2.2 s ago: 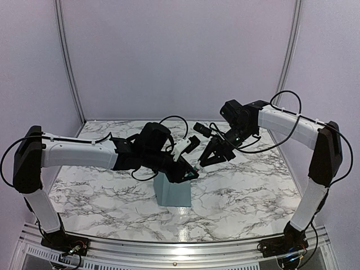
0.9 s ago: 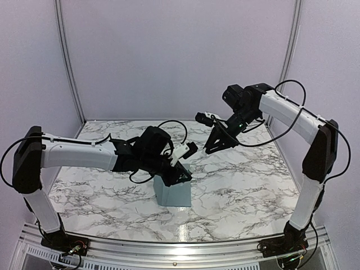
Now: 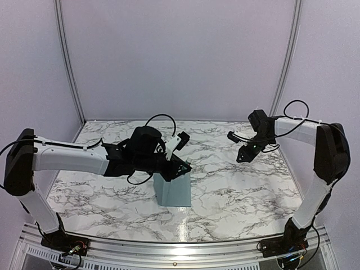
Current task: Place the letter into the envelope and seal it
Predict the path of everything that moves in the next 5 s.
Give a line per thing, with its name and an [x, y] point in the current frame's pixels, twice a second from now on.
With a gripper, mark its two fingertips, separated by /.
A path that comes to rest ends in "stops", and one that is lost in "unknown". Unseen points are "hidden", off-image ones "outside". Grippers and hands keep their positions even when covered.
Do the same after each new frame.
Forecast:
green and white glue stick: [184, 167] [184, 161] [181, 157] [181, 143] [182, 116] [194, 112] [194, 111] [195, 111] [195, 112] stops
small white glue cap: [238, 160] [241, 168] stops
robot's left gripper: [187, 167]/[190, 169] [185, 160]/[188, 162] [184, 159]/[187, 161] [182, 154]/[184, 156] [182, 114]/[186, 114] [195, 110]/[197, 110] [195, 110]/[198, 109] [195, 110]/[198, 109] [196, 111]/[198, 110] [196, 111]/[198, 110] [198, 109]/[200, 109]
robot's right gripper: [238, 160]/[239, 159] [242, 170]/[243, 169] [241, 173]/[244, 170] [239, 168]/[243, 164] [227, 135]/[230, 131] [201, 134]/[203, 127] [194, 132]/[198, 126] [194, 130]/[197, 124] [195, 128]/[197, 124] [195, 127]/[197, 124] [197, 127]/[198, 125]

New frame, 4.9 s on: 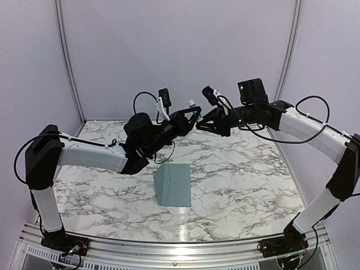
green and white glue stick: [196, 111] [202, 117] [186, 114] [175, 111] [177, 111] [177, 113] [176, 114] stops
robot's left gripper: [196, 110]/[198, 109] [203, 115]/[205, 115] [186, 113]/[188, 112] [176, 110]/[178, 108] [178, 109]/[180, 108] [177, 112]/[179, 110] [177, 113]/[179, 112] [176, 116]/[178, 115] stops
robot's right gripper: [196, 127]/[196, 125] [201, 134]/[199, 134] [205, 125]/[209, 120] [183, 132]/[189, 122] [180, 126]/[184, 118] [180, 122]/[181, 120] [179, 123]/[181, 121] [179, 126]/[183, 121] [179, 126]/[182, 122] stops

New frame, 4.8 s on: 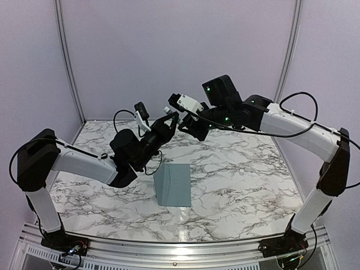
green and white glue stick: [174, 116] [176, 117] [179, 119] [182, 120] [172, 114] [171, 114] [172, 114] [173, 115] [177, 116] [179, 118] [176, 117]
robot's left gripper: [175, 116]/[177, 114] [175, 116]/[177, 114] [176, 115]/[178, 114] [183, 119]/[184, 118] [173, 114]/[174, 112] [173, 114]/[175, 113] [175, 115]/[176, 114] [174, 115]/[176, 114] [180, 113]/[181, 112] [181, 118]/[182, 117] [177, 117]/[179, 116]
robot's right gripper: [179, 128]/[183, 123] [179, 129]/[182, 123] [180, 127]/[182, 125] [192, 133]/[189, 133] [189, 140]/[194, 132] [179, 132]/[183, 123] [175, 129]/[178, 123] [176, 128]/[178, 125] [180, 128]/[180, 127] [190, 123]/[190, 122] [182, 138]/[186, 130]

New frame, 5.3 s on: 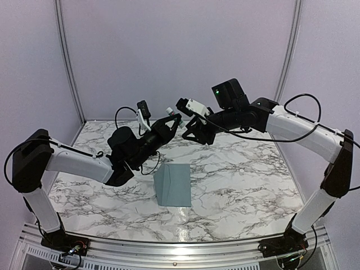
robot's right gripper: [183, 137]/[187, 128] [180, 128]/[184, 121] [179, 131]/[182, 125] [180, 129]/[181, 128] [185, 128]/[184, 127] [182, 136]/[186, 130] [182, 133]/[186, 127] [180, 134]/[182, 130] [180, 131]/[181, 130] [185, 130]/[184, 131] [181, 140]/[186, 133]

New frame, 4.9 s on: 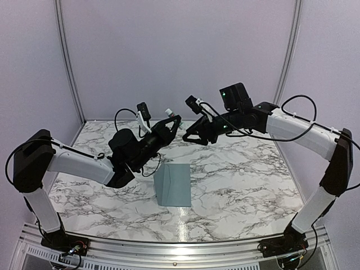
robot's right gripper: [183, 139]/[187, 133] [179, 134]/[183, 127] [180, 133]/[184, 127] [179, 132]/[182, 127] [180, 131]/[181, 129] [185, 130]/[185, 130] [187, 138]/[187, 134] [180, 137]/[184, 129] [179, 136]/[183, 130] [180, 137]/[184, 130] [177, 134]/[179, 130]

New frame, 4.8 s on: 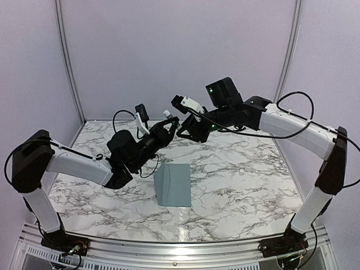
green and white glue stick: [173, 120] [173, 120] [178, 121] [172, 120] [168, 120] [169, 121] [170, 121] [178, 124] [180, 142] [179, 159] [178, 165]
robot's left gripper: [175, 121]/[177, 119] [175, 120]/[177, 119] [179, 121]/[181, 120] [171, 120]/[173, 119] [171, 120]/[172, 119] [171, 121]/[173, 119] [172, 122]/[173, 120] [156, 131]/[164, 127] [153, 130]/[161, 141] [168, 158]/[167, 173] [170, 155]/[167, 166]
robot's right gripper: [177, 135]/[181, 128] [177, 133]/[179, 131] [184, 136]/[182, 138] [186, 134]/[191, 128] [175, 132]/[181, 123] [173, 136]/[178, 128] [173, 134]/[174, 132] [179, 135]/[180, 133] [184, 156]/[184, 155] [181, 172]/[181, 171] [182, 178]/[182, 176]

